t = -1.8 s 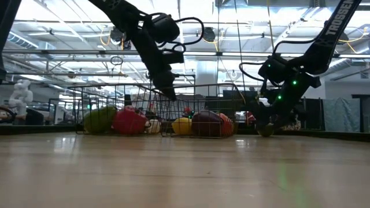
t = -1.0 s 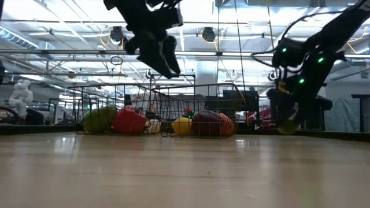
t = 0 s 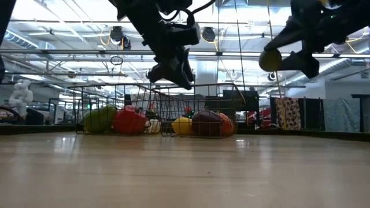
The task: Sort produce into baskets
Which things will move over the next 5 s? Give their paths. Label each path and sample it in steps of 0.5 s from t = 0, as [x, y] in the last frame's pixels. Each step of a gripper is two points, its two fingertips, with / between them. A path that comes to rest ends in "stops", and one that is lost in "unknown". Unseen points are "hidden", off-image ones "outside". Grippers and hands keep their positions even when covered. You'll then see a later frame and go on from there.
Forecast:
green lime: [270, 60] [265, 45] [262, 32] [262, 29] [263, 27] [264, 26] stops
wire basket: [123, 109] [123, 109] [123, 109] [123, 109] [123, 109] [123, 109] [123, 109] [130, 109] [139, 109] [139, 109] [136, 109]
wire basket: [198, 110] [200, 110] [201, 111] [201, 111] [201, 111] [201, 111] [201, 111] [209, 111] [219, 111] [223, 111] [224, 111]
green chayote: [100, 120] [100, 120] [100, 120] [100, 120] [100, 120] [100, 120] [100, 120] [110, 120] [122, 120] stops
red bell pepper: [129, 122] [129, 122] [129, 122] [129, 122] [129, 122] [129, 122] [129, 122] [140, 122] [152, 122] stops
white garlic bulb: [153, 126] [153, 126] [153, 126] [153, 126] [153, 126] [153, 126] [153, 126] hidden hidden hidden [136, 126]
small yellow fruit: [183, 126] [187, 125] [188, 127] [188, 127] [188, 127] [188, 127] [188, 127] [194, 127] [204, 127] [209, 127] [208, 127]
dark purple fruit: [207, 124] [213, 123] [214, 124] [214, 124] [214, 124] [214, 124] [214, 124] [221, 124] [233, 124] [240, 125] [239, 125]
robot's left gripper: [192, 80]/[189, 88] [199, 82]/[198, 84] [202, 79]/[202, 81] [169, 80]/[169, 80] [178, 87]/[177, 88] [134, 60]/[134, 61] [88, 84]/[88, 84] [71, 103]/[71, 103] [95, 104]/[94, 104] [94, 100]/[94, 100] [107, 98]/[107, 99]
robot's right gripper: [265, 52]/[269, 69] [261, 35]/[263, 55] [259, 21]/[260, 42] [259, 17]/[259, 38] [261, 15]/[259, 37] [262, 15]/[260, 37] stops

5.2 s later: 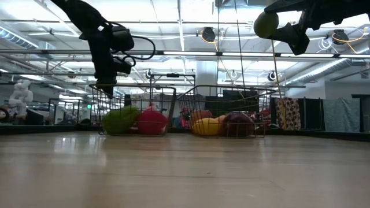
green lime: [266, 24] [266, 24] [266, 24] [265, 26] [264, 28] [263, 30] [254, 52] [246, 74] [238, 86] [236, 90] [234, 114]
robot's left gripper: [111, 97]/[111, 98] [119, 90]/[119, 90] [126, 74]/[126, 74] [111, 84]/[110, 84] [119, 88]/[118, 89] [122, 89]/[121, 90] [133, 80]/[133, 80] [156, 57]/[156, 57] [167, 74]/[167, 74] [170, 71]/[170, 71] [169, 71]/[168, 71]
robot's right gripper: [264, 13]/[262, 35] [264, 13]/[262, 35] [264, 13]/[262, 35] [264, 12]/[261, 34] [262, 13]/[261, 35] [259, 21]/[261, 39] [246, 52]/[256, 62] [235, 75]/[245, 82] [231, 82]/[241, 88] [228, 87]/[239, 92] [223, 70]/[235, 78]

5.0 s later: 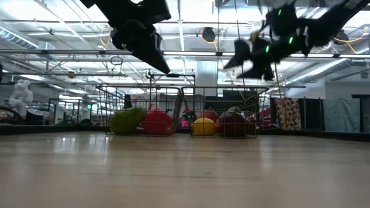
large yellow lemon: hidden hidden hidden hidden hidden hidden hidden hidden [239, 40] [222, 57] [210, 77]
robot's left gripper: [169, 71]/[168, 71] [168, 39]/[168, 39] [164, 42]/[163, 42] [169, 38]/[168, 38] [168, 39]/[168, 39] [168, 39]/[168, 39] [168, 39]/[168, 39] [168, 39]/[168, 39] [168, 39]/[168, 39] [168, 41]/[167, 41] [157, 50]/[156, 50]
robot's right gripper: [223, 70]/[235, 78] [265, 19]/[270, 40] [353, 36]/[342, 66] outside outside outside outside outside [261, 49]/[255, 48] [219, 68]/[221, 59] [208, 89]/[211, 83]

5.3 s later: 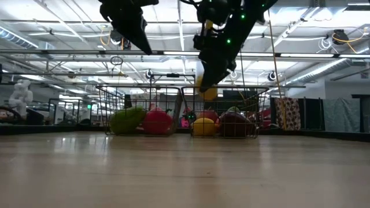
large yellow lemon: [207, 87] [211, 123] [214, 125] stops
robot's left gripper: [151, 54]/[150, 54] [149, 55]/[148, 54] [169, 39]/[169, 39] [168, 19]/[168, 18] [166, 27]/[166, 27] [131, 34]/[130, 33] [110, 59]/[109, 58] [103, 67]/[102, 66] [102, 69]/[101, 69] [101, 78]/[101, 77] [102, 73]/[101, 72]
robot's right gripper: [201, 92]/[206, 90] [201, 92]/[209, 89] [220, 24]/[223, 29] outside/[261, 3] [257, 26]/[257, 26] [281, 40]/[281, 40] [290, 53]/[290, 53] [292, 45]/[292, 45] [297, 36]/[297, 36] [297, 42]/[297, 42] [296, 49]/[296, 49]

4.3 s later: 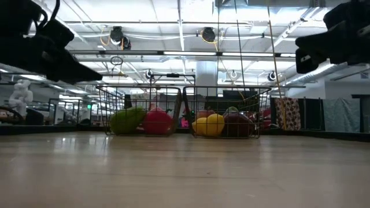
robot's left gripper: [101, 77]/[101, 76] [101, 77]/[101, 77] [98, 76]/[97, 76] [98, 65]/[98, 65] [97, 63]/[97, 63] [94, 51]/[94, 51] [87, 57]/[87, 57] [88, 46]/[88, 46] stops

